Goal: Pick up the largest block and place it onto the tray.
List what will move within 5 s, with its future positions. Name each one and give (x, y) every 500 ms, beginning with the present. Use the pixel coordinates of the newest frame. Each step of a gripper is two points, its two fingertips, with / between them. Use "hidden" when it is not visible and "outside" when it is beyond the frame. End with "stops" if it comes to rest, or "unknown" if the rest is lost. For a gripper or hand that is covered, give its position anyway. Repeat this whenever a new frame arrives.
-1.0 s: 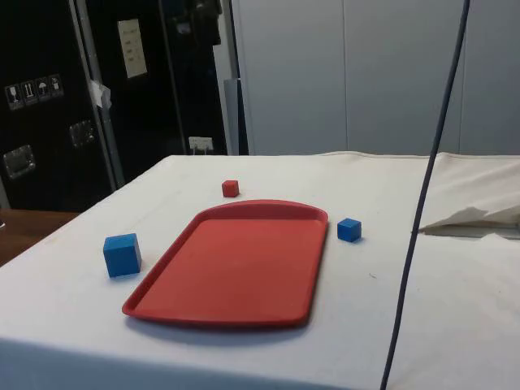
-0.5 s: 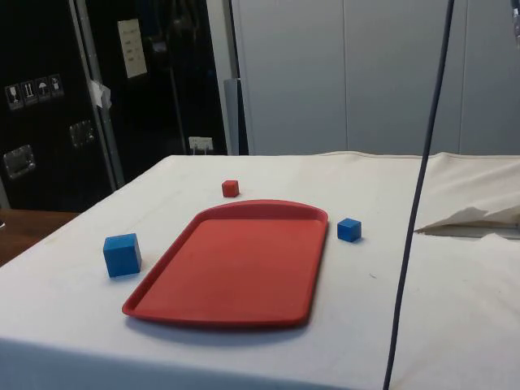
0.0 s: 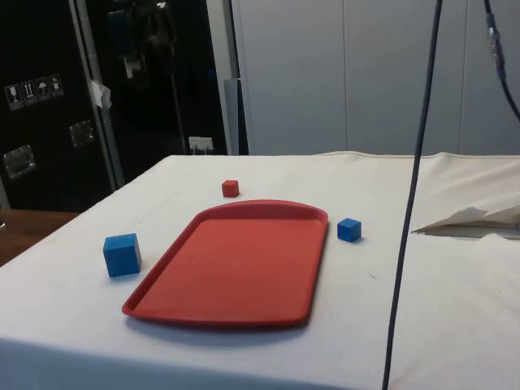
black robot gripper: (140, 89)/(167, 77) (119, 109)/(149, 96) (110, 130)/(139, 117) (96, 152)/(126, 134) (86, 177)/(115, 154) (89, 196)/(112, 170) (98, 220)/(115, 193) (106, 244)/(118, 217) (116, 259)/(124, 233) (119, 266)/(125, 242) (118, 261)/(122, 244)

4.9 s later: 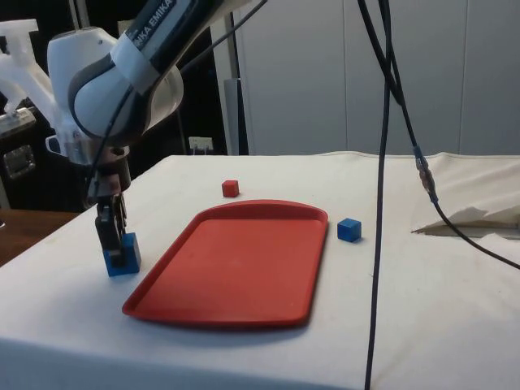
large blue block: (122, 254) (120, 234) (131, 218) (151, 210) (177, 214) (204, 220) (228, 228) (234, 236) stops
black robot gripper: (119, 266)/(123, 249) (117, 244)/(121, 228) (128, 227)/(132, 212) (148, 220)/(151, 204) (176, 223)/(177, 207) (204, 229)/(204, 213) (229, 238)/(228, 221) (235, 246)/(234, 230) (236, 247)/(233, 225) (228, 225)/(227, 203) (219, 197)/(219, 177)

